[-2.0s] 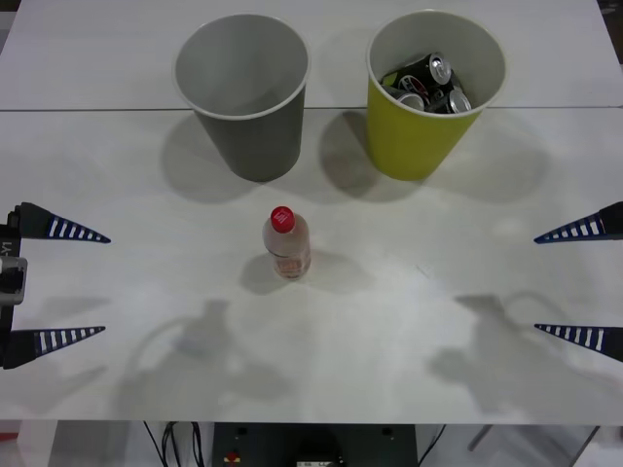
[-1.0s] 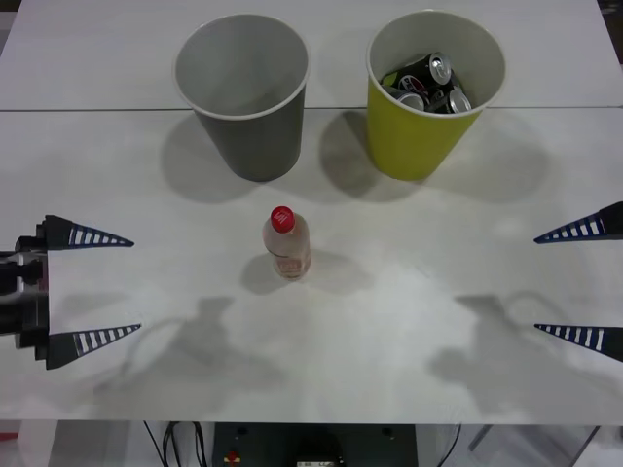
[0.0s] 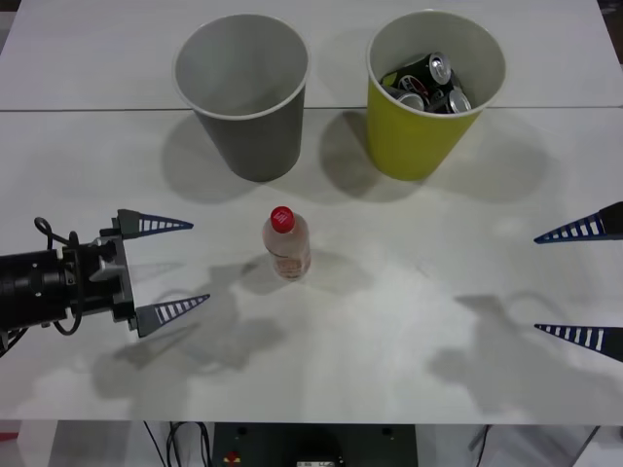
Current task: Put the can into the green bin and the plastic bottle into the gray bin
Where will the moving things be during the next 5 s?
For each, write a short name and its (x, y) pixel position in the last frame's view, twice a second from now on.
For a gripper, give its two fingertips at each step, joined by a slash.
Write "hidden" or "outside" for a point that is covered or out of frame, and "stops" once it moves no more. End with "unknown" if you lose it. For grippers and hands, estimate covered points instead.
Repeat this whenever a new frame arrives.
plastic bottle with red cap: (287, 244) (287, 244) (287, 244) (287, 244) (287, 244) (291, 244) (307, 245) (289, 239) (251, 236) (190, 231) (127, 214)
robot's left gripper: (205, 295)/(189, 230) (236, 291)/(219, 228) (263, 280)/(245, 222) (293, 270)/(272, 213) (322, 269)/(301, 212) (329, 265)/(312, 216) (325, 251)/(320, 237) (306, 245)/(301, 232) (267, 248)/(263, 234) (204, 249)/(198, 236) (146, 229)/(139, 216)

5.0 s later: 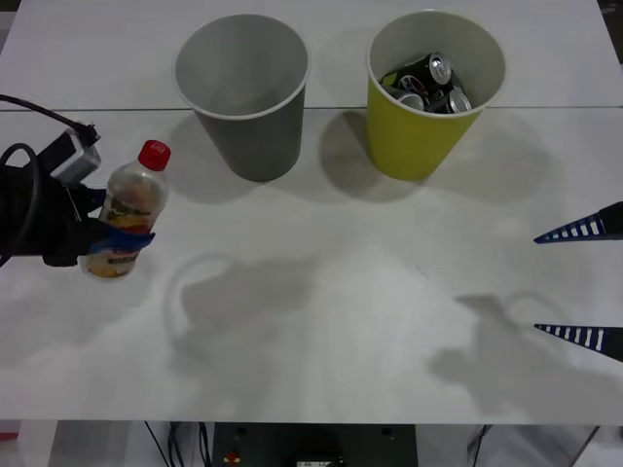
plastic bottle with red cap: (127, 214) (88, 157) (94, 75) (155, 35) (213, 0) (233, 19) (222, 101) (241, 112) (249, 118) stops
robot's left gripper: (146, 229)/(139, 216) (108, 178)/(101, 165) (116, 95)/(109, 83) (171, 29)/(162, 18) outside (257, 2)/outside (244, 9)/outside (159, 51)/(131, 9) (106, 132)/(89, 69) (95, 209)/(91, 134) (97, 263)/(100, 183)

